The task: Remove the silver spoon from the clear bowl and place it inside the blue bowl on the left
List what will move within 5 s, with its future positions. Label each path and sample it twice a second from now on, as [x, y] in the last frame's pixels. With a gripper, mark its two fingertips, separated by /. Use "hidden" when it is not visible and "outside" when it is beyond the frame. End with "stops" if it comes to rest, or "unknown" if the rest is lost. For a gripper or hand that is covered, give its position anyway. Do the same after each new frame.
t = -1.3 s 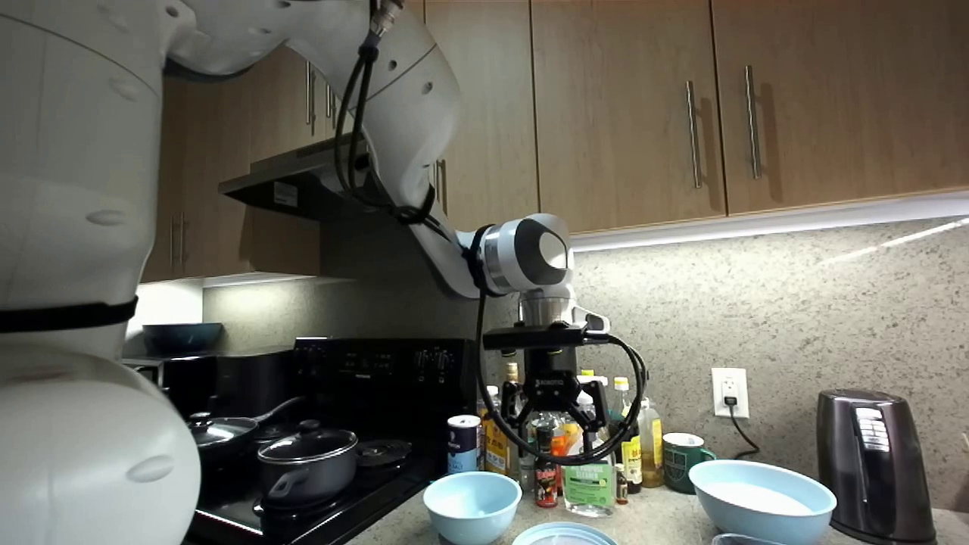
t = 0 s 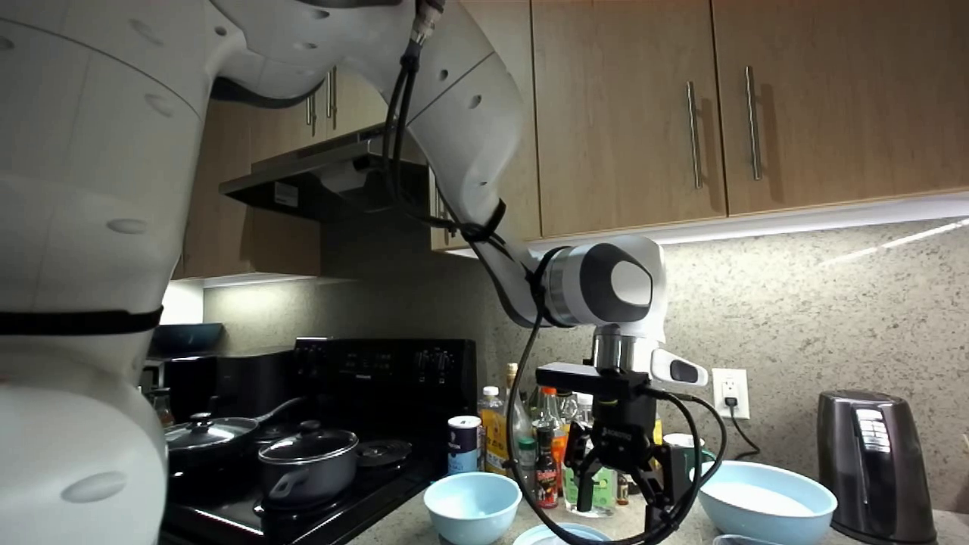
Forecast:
gripper: [650, 542]/[588, 513] outside/[616, 529] outside outside outside outside outside outside outside outside outside

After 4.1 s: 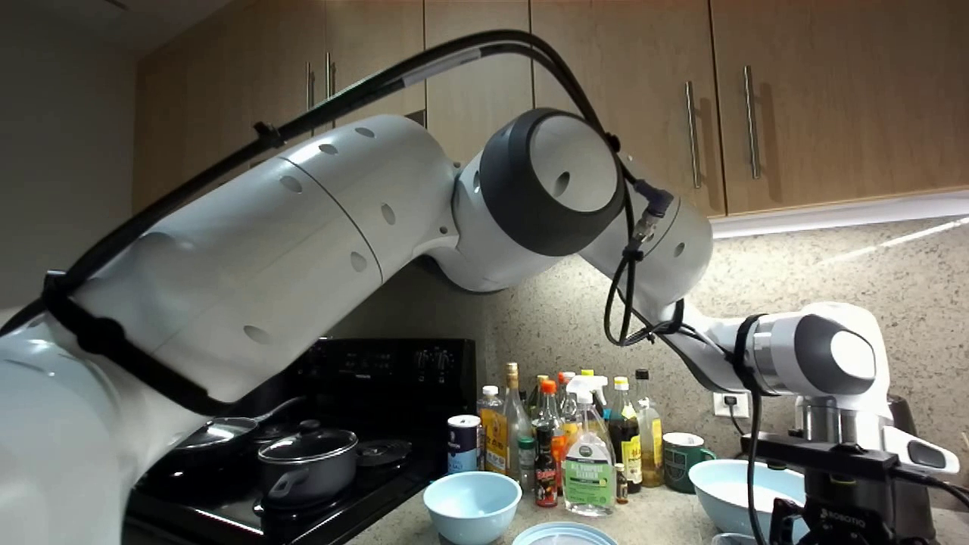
silver spoon: hidden hidden hidden hidden hidden [875, 542] [867, 533] [819, 518] [748, 503] [694, 495] [698, 500]
gripper: outside outside outside outside outside outside [876, 471]/[874, 470] [833, 450]/[831, 449] [720, 427]/[719, 427] [701, 433]/[700, 433] [710, 441]/[709, 440]

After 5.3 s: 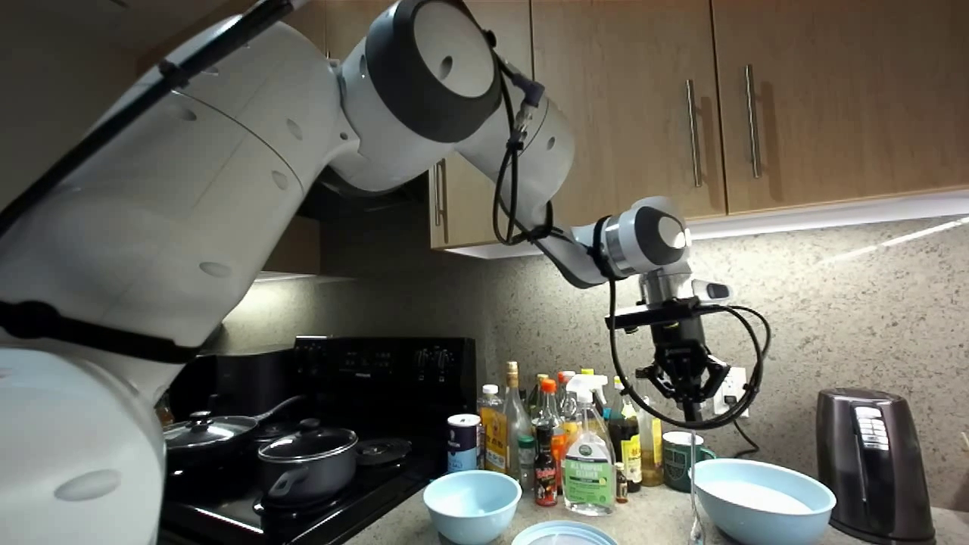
silver spoon: [693, 487] [647, 463] [641, 452] [630, 442] [605, 427] [596, 427] [558, 436] [544, 436] [519, 438] [505, 440] [506, 439]
gripper: [697, 430]/[696, 430] [629, 404]/[628, 404] [613, 395]/[612, 396] [603, 391]/[602, 392] [577, 376]/[577, 376] [567, 376]/[566, 377] [529, 385]/[529, 386] [522, 386]/[521, 386] [496, 395]/[495, 396] [485, 396]/[484, 396] [446, 413]/[446, 413]

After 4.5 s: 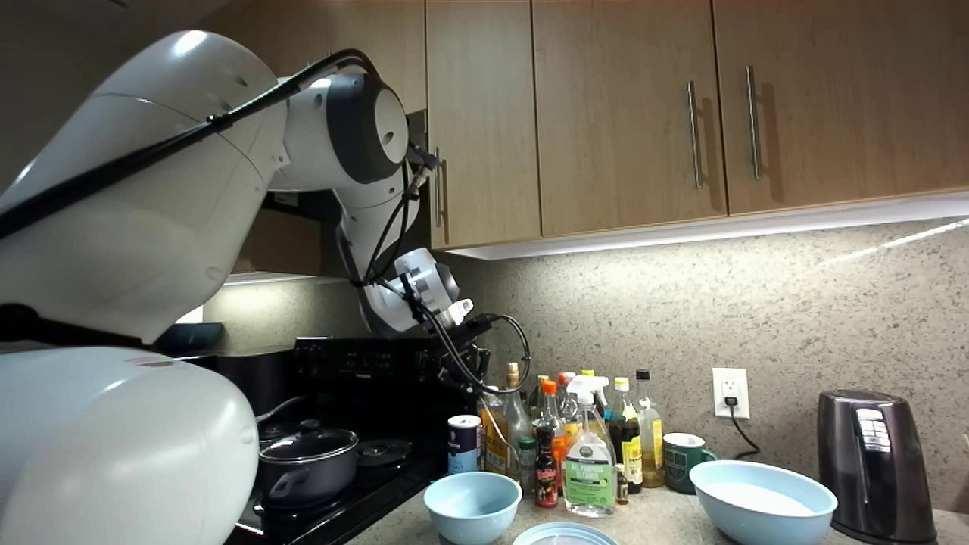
silver spoon: [504, 441] [506, 439] [509, 438] [494, 408] [480, 418] [471, 443] [465, 464] [464, 447] [453, 430] stops
small light blue bowl: [472, 507] [469, 509] [466, 512] [466, 512] [466, 512] [467, 508] [468, 503] [449, 513] stops
gripper: [481, 396]/[480, 397] [446, 414]/[445, 415] [475, 400]/[474, 400] [462, 373]/[461, 374] [455, 379]/[454, 380] [434, 421]/[433, 421] [438, 430]/[437, 431] [440, 416]/[440, 417] [425, 400]/[425, 401] [427, 397]/[427, 398] [417, 398]/[417, 399]

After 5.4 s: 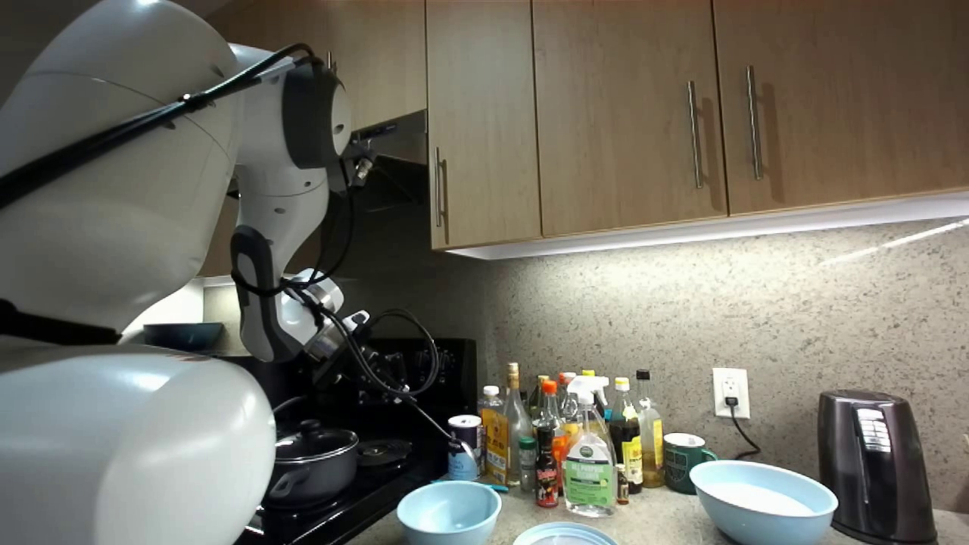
silver spoon: [447, 436] [440, 459] [437, 456] [442, 451] [443, 441] [428, 455] [422, 478] [437, 485] [466, 472] [467, 477] [466, 490]
small light blue bowl: [448, 516] [457, 506] [460, 494] [452, 506] [447, 516] [447, 516] [447, 516] [451, 512] [471, 502] [479, 499] [481, 498]
gripper: [415, 400]/[414, 401] [416, 420]/[415, 421] [424, 432]/[423, 432] [422, 423]/[421, 423] [416, 405]/[415, 405] [405, 409]/[405, 410] [387, 439]/[386, 440] [417, 444]/[416, 445] [444, 437]/[444, 438] [445, 436]/[443, 438] [450, 426]/[434, 442]

